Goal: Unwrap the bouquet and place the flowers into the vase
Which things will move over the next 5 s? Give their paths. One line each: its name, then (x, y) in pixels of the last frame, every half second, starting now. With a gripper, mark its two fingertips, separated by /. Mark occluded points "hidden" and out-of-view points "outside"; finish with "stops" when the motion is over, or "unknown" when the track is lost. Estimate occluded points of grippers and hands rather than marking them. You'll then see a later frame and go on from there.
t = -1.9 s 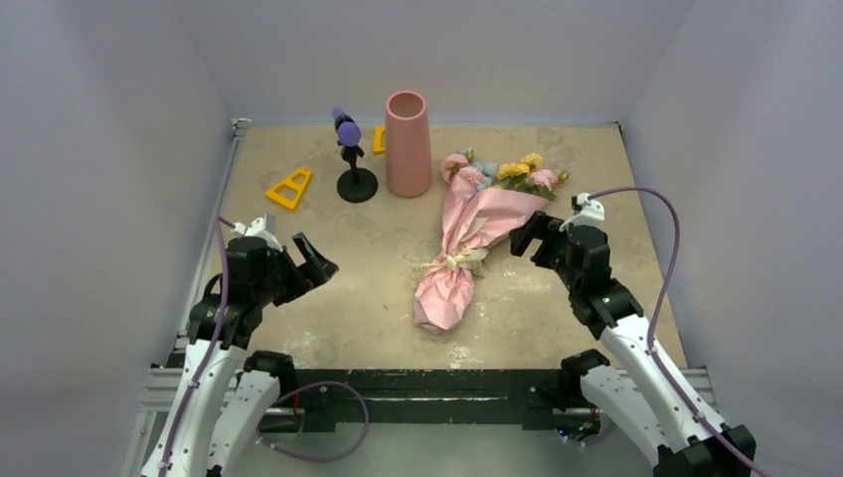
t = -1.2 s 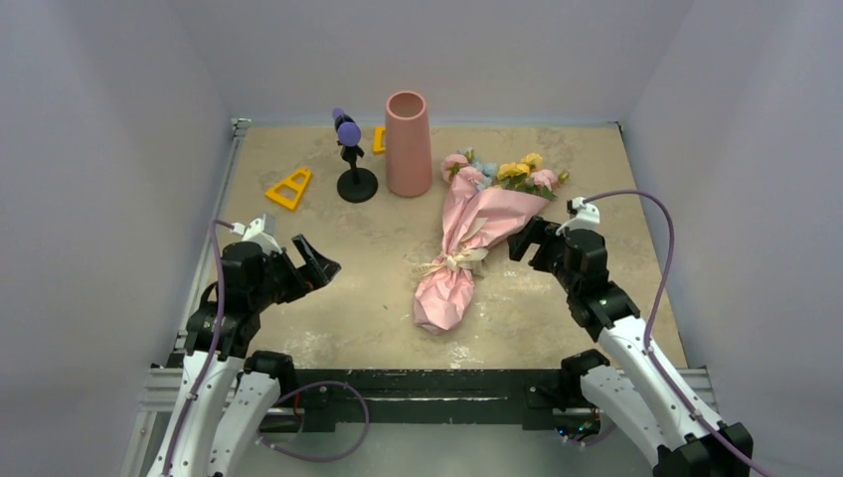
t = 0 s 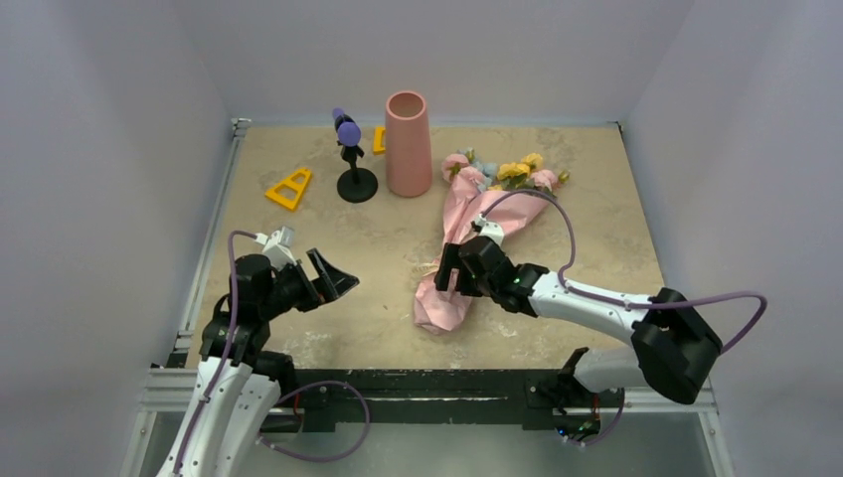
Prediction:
flower bouquet in pink paper: (477, 228) (482, 233) (484, 238) (485, 243) (486, 246) (477, 248) (467, 248) stops
cream ribbon: (457, 260) (458, 273) (462, 279) (467, 283) (471, 285) (460, 285) (448, 284) stops
robot's left gripper: (332, 289)/(357, 279) (332, 289)/(356, 279) (336, 291)/(359, 281) (347, 297)/(373, 289) (348, 301)/(373, 293) (349, 304)/(374, 295) (349, 305)/(373, 296) (365, 298)/(391, 293) stops
robot's right gripper: (437, 278)/(471, 282) (454, 286)/(477, 288) (474, 307)/(498, 307) (474, 270)/(511, 274) (470, 266)/(505, 271) (455, 271)/(480, 273) (435, 272)/(467, 269) (457, 261)/(486, 259) (476, 247)/(492, 248) (462, 237)/(479, 238) (463, 238)/(475, 239)

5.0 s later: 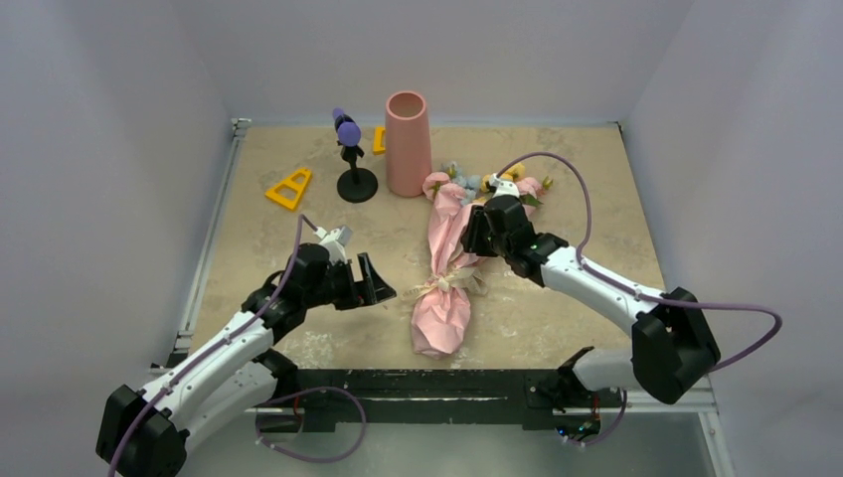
flower bouquet in pink paper: (465, 248) (465, 248) (465, 248) (465, 248) (480, 250) stops
cream ribbon: (448, 281) (448, 281) (449, 279) (454, 274) (475, 272) (480, 288) (481, 287) (482, 285) (480, 282) stops
robot's left gripper: (370, 297)/(394, 292) (367, 298)/(392, 293) (371, 296)/(397, 291) (376, 292)/(402, 287) (379, 288)/(405, 283) (400, 285)/(425, 283) (436, 310)/(464, 317) (450, 325)/(477, 329) (462, 330)/(468, 331) stops
robot's right gripper: (463, 238)/(475, 239) (465, 235)/(465, 235) (481, 225)/(481, 225) (491, 200)/(491, 200) (491, 187)/(491, 187) (477, 229)/(477, 229) (473, 227)/(473, 227) (469, 232)/(469, 232) (462, 224)/(462, 224) (470, 195)/(470, 195) (466, 159)/(466, 159)

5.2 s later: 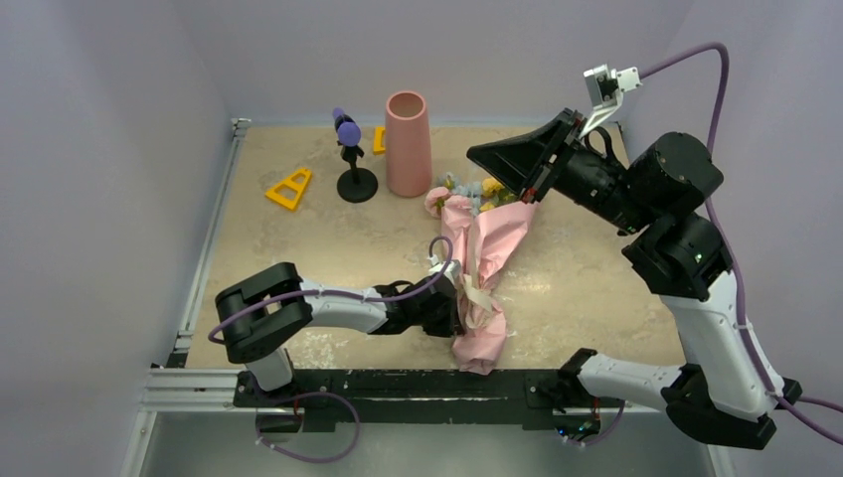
cream ribbon: (474, 279) (472, 273) (459, 270) (429, 273) (436, 303) (428, 301) (424, 300) (424, 300) (425, 301) (428, 303) (432, 303)
robot's left gripper: (462, 332)/(462, 332) (462, 332)/(463, 332) (441, 327)/(462, 331) (383, 325)/(408, 325) (348, 323)/(371, 318) (350, 320)/(375, 316) (375, 323)/(399, 322) (399, 323)/(422, 325) (406, 324)/(429, 326) stops
robot's right gripper: (473, 148)/(473, 148) (468, 150)/(468, 150) (460, 165)/(460, 165) (441, 180)/(441, 180) (398, 228)/(401, 227) (424, 236)/(446, 228) (477, 285)/(490, 284) (470, 294)/(487, 294) (471, 302)/(471, 302) (470, 318)/(483, 316) (485, 283)/(501, 280)

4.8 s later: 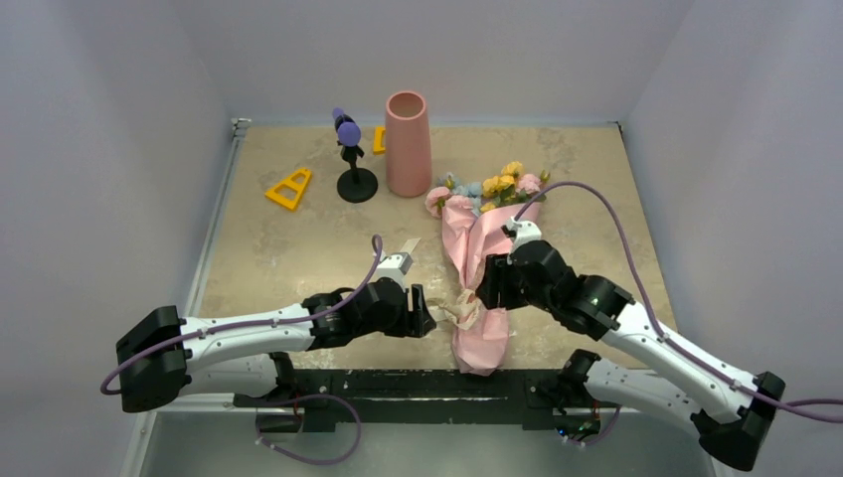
robot's left gripper: (412, 321)/(435, 323) (412, 321)/(434, 323) (412, 322)/(435, 324) (411, 323)/(434, 325) (411, 323)/(434, 325) (411, 311)/(434, 312) (449, 289)/(471, 293) (451, 298)/(461, 300) (440, 296)/(452, 298) (436, 292)/(451, 294) (428, 297)/(443, 299)
robot's right gripper: (478, 291)/(497, 287) (489, 287)/(503, 283) (482, 297)/(504, 290) (490, 288)/(500, 285) (492, 275)/(492, 275) (487, 284)/(487, 284) (487, 297)/(487, 297) (486, 293)/(486, 293) (482, 295)/(495, 293) (466, 289)/(485, 282) (465, 296)/(478, 288)

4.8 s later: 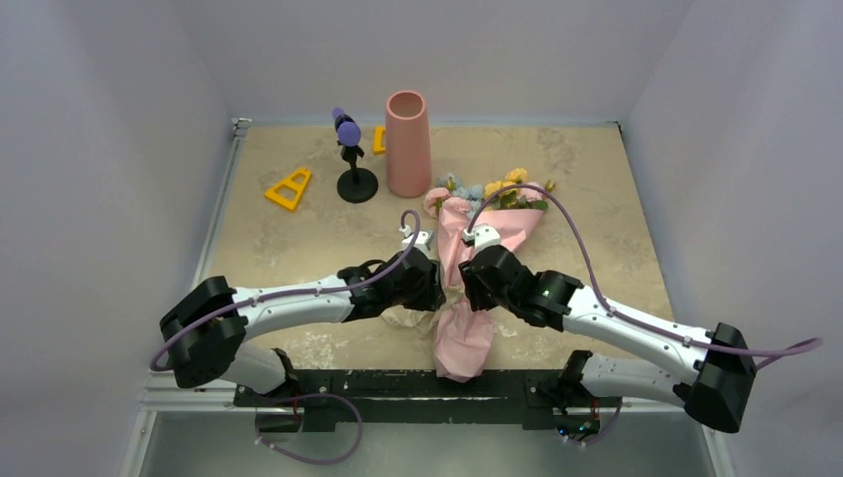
cream ribbon: (424, 304) (423, 302) (424, 293) (428, 290) (437, 287) (446, 283) (452, 279) (448, 278) (451, 270) (457, 264) (459, 261)
robot's left gripper: (429, 296)/(445, 298) (426, 296)/(441, 298) (443, 307)/(458, 311) (452, 320)/(466, 323) (439, 327)/(453, 328) (437, 327)/(451, 328) (428, 313)/(447, 317) (398, 296)/(429, 303) (405, 268)/(431, 287) (429, 246)/(445, 279) (465, 244)/(477, 281)
robot's right gripper: (467, 292)/(481, 286) (471, 292)/(476, 289) (480, 276)/(480, 276) (479, 281)/(479, 281) (487, 277)/(487, 277) (502, 254)/(502, 254) (509, 252)/(509, 252) (507, 240)/(507, 240) (492, 233)/(492, 233) (494, 219)/(494, 219) (475, 212)/(475, 212)

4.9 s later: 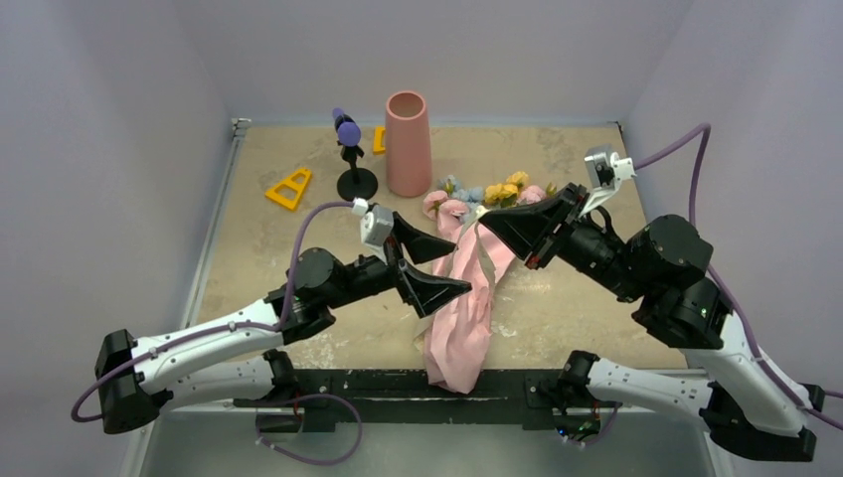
cream ribbon: (461, 261) (452, 263) (446, 262) (433, 249) (405, 229) (389, 217) (386, 211) (390, 213) (432, 243) (466, 281) (449, 283)
robot's left gripper: (458, 246)/(471, 283) (486, 241)/(499, 277) (489, 256)/(491, 261) (469, 256)/(469, 256) (418, 200)/(418, 200) (402, 166)/(402, 166) (402, 169)/(402, 169) (383, 169)/(383, 169) (353, 201)/(391, 223) (333, 213)/(367, 234) (426, 259)/(444, 296)
robot's right gripper: (480, 212)/(480, 212) (463, 216)/(463, 216) (466, 221)/(466, 221) (465, 233)/(481, 216) (482, 232)/(505, 218) (437, 255)/(461, 237) (423, 272)/(442, 256) (428, 260)/(430, 259) (471, 164)/(471, 164) (494, 126)/(494, 126) (474, 151)/(474, 151)

